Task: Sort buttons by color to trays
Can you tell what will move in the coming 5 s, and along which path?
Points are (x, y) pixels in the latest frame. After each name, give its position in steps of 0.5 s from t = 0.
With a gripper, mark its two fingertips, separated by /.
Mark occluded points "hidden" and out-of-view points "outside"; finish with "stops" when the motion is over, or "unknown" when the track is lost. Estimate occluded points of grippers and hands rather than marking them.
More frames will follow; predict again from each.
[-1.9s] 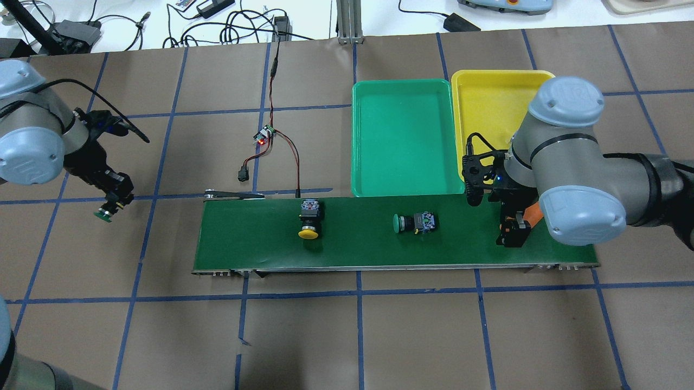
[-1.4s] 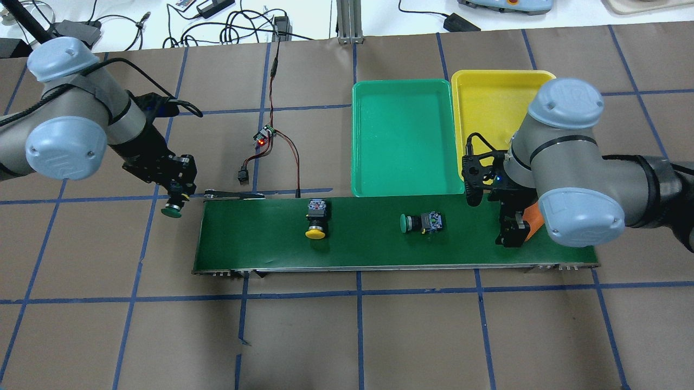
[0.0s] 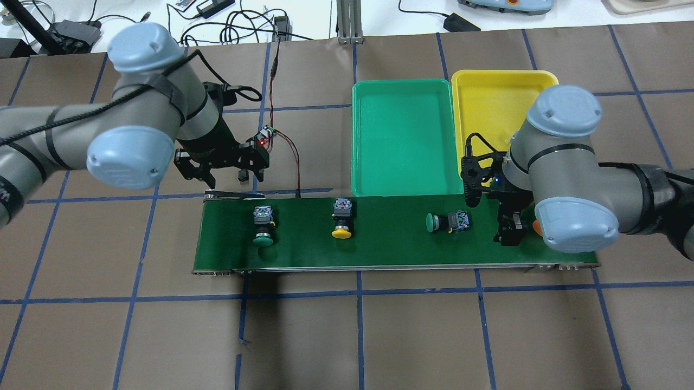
green push button: (264, 225) (272, 225) (281, 225) (290, 225) (298, 225) (306, 225) (315, 225) (323, 225) (331, 225) (338, 225) (346, 224)
yellow push button: (343, 218) (351, 218) (359, 218) (368, 218) (377, 217) (385, 217) (394, 217) (402, 217) (410, 216) (417, 216) (425, 216)
green push button: (448, 222) (457, 221) (465, 221) (472, 220) (477, 218) (481, 214) (472, 171) (442, 142) (438, 148) (433, 155) (429, 160)
orange cylinder with white print: (556, 224) hidden hidden hidden hidden hidden (619, 198) stops
plain orange cylinder: hidden hidden hidden hidden hidden (643, 236) (661, 215) (674, 202) (677, 200) (679, 197) (682, 195)
robot's left gripper: (215, 183)/(258, 176) (185, 155)/(237, 149) (165, 155)/(221, 150) (160, 163)/(216, 158) (160, 161)/(217, 157) (159, 161)/(216, 157) (159, 161)/(216, 157) (156, 153)/(213, 149) (153, 151)/(211, 146) (151, 150)/(209, 146) (141, 111)/(196, 106)
robot's right gripper: (497, 238)/(491, 199) (496, 239)/(491, 199) (496, 240)/(490, 201) (495, 242)/(490, 203) (493, 238)/(489, 211) (491, 223)/(489, 206) (476, 176)/(475, 160) (446, 150)/(445, 135) (441, 161)/(439, 130) (460, 164)/(458, 128) (491, 189)/(488, 151)

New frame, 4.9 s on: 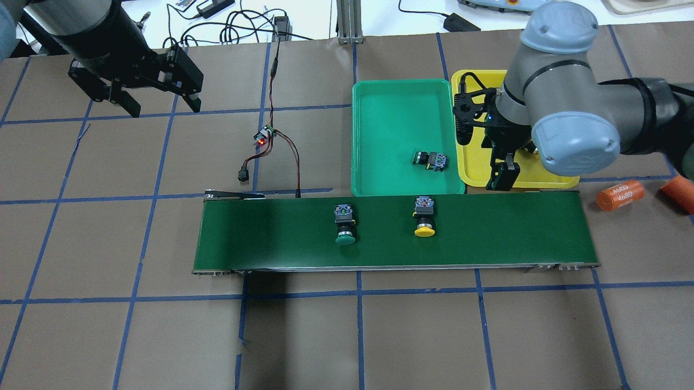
green push button: (345, 224) (352, 224) (360, 223) (367, 223) (376, 223) (384, 223) (393, 223) (401, 222) (409, 222) (418, 222) (427, 222)
yellow push button: (424, 216) (431, 216) (439, 216) (447, 216) (456, 215) (464, 215) (473, 215) (480, 214) (483, 203) (483, 170) (487, 137)
robot's left gripper: (142, 115)/(197, 110) (140, 103)/(195, 98) (147, 105)/(202, 102) (156, 103)/(208, 101) (155, 108)/(207, 105) (153, 111)/(205, 109) (151, 107)/(204, 104) (153, 117)/(204, 119) (155, 113)/(206, 115) (154, 111)/(205, 112) (151, 109)/(204, 108)
robot's right gripper: (489, 186)/(485, 148) (502, 210)/(500, 170) (497, 206)/(515, 172) (485, 199)/(524, 183) (479, 195)/(524, 193) (473, 195)/(518, 197) (463, 195)/(507, 196) (460, 202)/(502, 202) (471, 199)/(490, 199) (472, 149)/(490, 149) (484, 118)/(507, 117)

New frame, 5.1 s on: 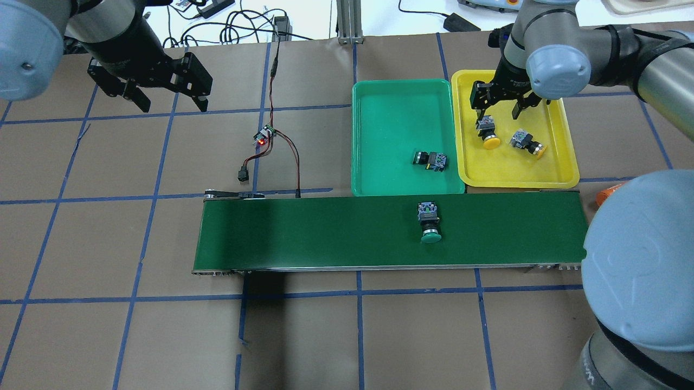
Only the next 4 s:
green push button: (428, 222) (437, 222) (446, 221) (456, 221) (458, 206) (459, 192) (451, 175) (434, 156) (416, 138)
robot's right gripper: (483, 117)/(512, 116) (480, 139)/(522, 138) (453, 187)/(496, 185) (437, 201)/(480, 198) (444, 211)/(474, 207) (451, 205)/(470, 202) (441, 128)/(459, 126) (442, 109)/(476, 103) (456, 98)/(503, 89)

